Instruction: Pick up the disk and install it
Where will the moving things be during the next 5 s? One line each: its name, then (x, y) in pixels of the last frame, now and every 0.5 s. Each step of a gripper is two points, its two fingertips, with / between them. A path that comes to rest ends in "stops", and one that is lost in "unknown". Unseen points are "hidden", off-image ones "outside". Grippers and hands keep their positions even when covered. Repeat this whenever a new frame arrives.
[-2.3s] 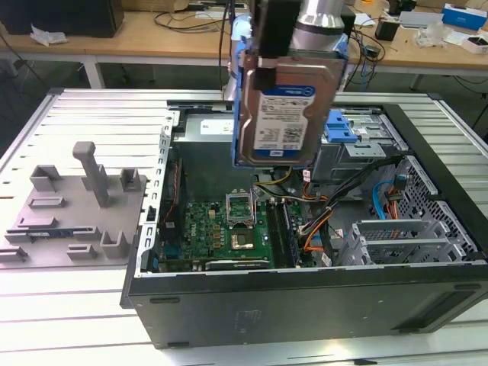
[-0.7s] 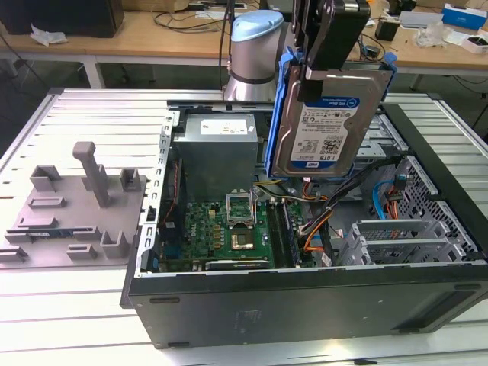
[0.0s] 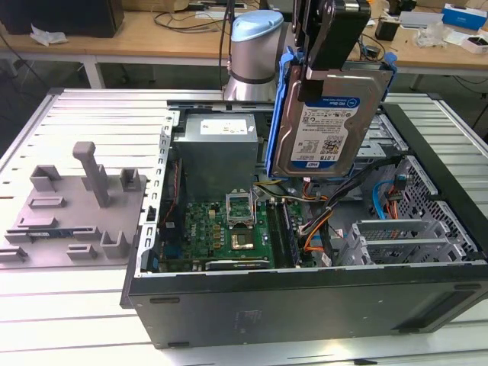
hard disk in blue caddy: (325, 120) (325, 120) (326, 121) (327, 122) (331, 128) (339, 135) (349, 143) (362, 147) (382, 151) (405, 156) (415, 158)
gripper: (302, 85)/(307, 98) (301, 85)/(307, 98) (302, 85)/(307, 99) (303, 88)/(308, 102) (307, 94)/(313, 110) (316, 101)/(322, 117) (324, 107)/(331, 124) (340, 112)/(348, 129) (361, 115)/(370, 133) (391, 119)/(402, 137) (411, 122)/(423, 140)

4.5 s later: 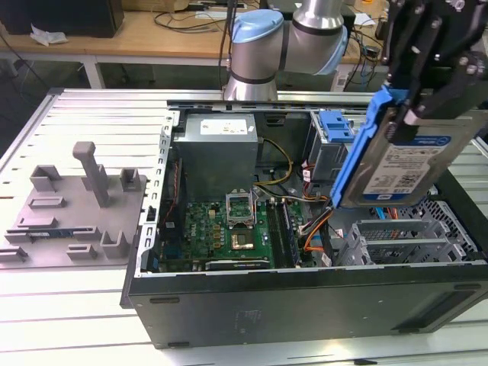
hard disk in blue caddy: (405, 156) (415, 158) (425, 160) (435, 162) (443, 163) (442, 164) (442, 165) (441, 167) (441, 169) stops
gripper: (391, 119)/(402, 137) (411, 122)/(423, 140) (424, 125)/(437, 143) (431, 126)/(444, 145) (431, 126)/(445, 145) (431, 127)/(444, 145) (429, 129)/(443, 148) (428, 131)/(442, 150) (427, 133)/(441, 151) (428, 135)/(441, 154) (428, 137)/(442, 156)

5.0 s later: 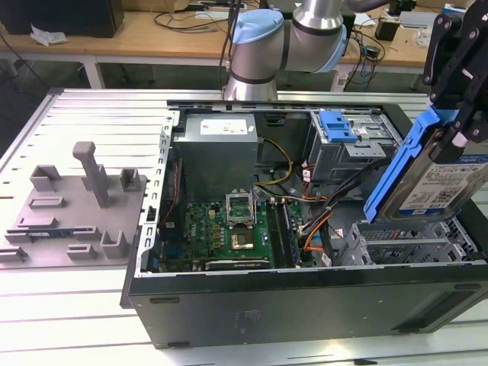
hard disk in blue caddy: (440, 172) (439, 175) (438, 177) (438, 179) (435, 182) (434, 185) (432, 188) (430, 191) (428, 194) (426, 197) (423, 203)
gripper: (428, 137)/(442, 156) (427, 139)/(441, 158) (426, 142)/(440, 161) (425, 145)/(438, 164) (423, 148)/(436, 167) (421, 151)/(434, 170) (421, 154)/(433, 174) (419, 157)/(432, 176) (417, 160)/(430, 179) (414, 165)/(426, 184) (410, 172)/(421, 191)

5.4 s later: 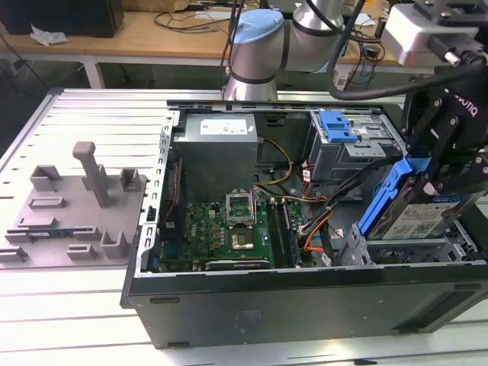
hard disk in blue caddy: (419, 210) (415, 215) (411, 221) (405, 229) (399, 237) (393, 245) (389, 250) stops
gripper: (406, 179)/(417, 198) (402, 185)/(413, 204) (400, 190)/(410, 209) (397, 186)/(412, 215) (396, 184)/(413, 217) (396, 184)/(413, 217) (396, 184)/(413, 217) (394, 180)/(411, 212) (384, 164)/(400, 192) (379, 156)/(395, 180) (379, 157)/(391, 170)

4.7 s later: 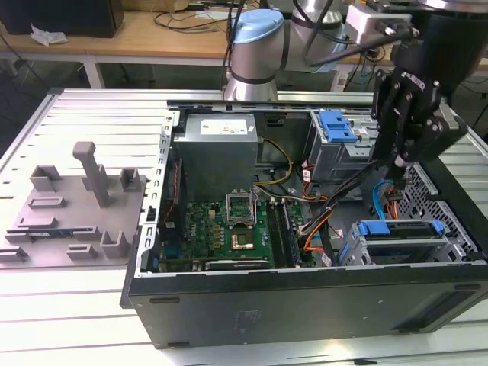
gripper: (378, 156)/(392, 175) (380, 157)/(392, 169) (377, 149)/(389, 159) (392, 148)/(405, 158) (405, 151)/(419, 160) (408, 154)/(421, 162) (404, 156)/(415, 164) (403, 152)/(413, 160) (408, 155)/(419, 162) (409, 158)/(420, 164) (406, 161)/(416, 168)

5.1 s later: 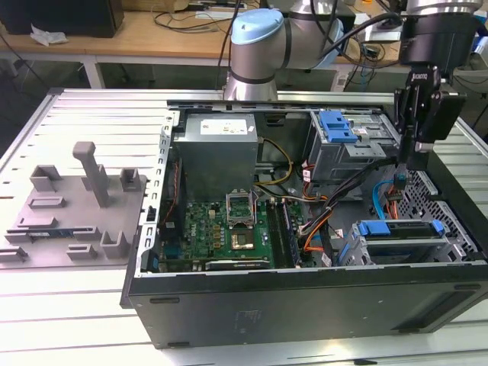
gripper: (407, 162)/(417, 168) (407, 162)/(417, 168) (403, 167)/(413, 172) (401, 172)/(411, 177) (401, 174)/(408, 177) (400, 173)/(407, 176) (400, 174)/(407, 177) stops

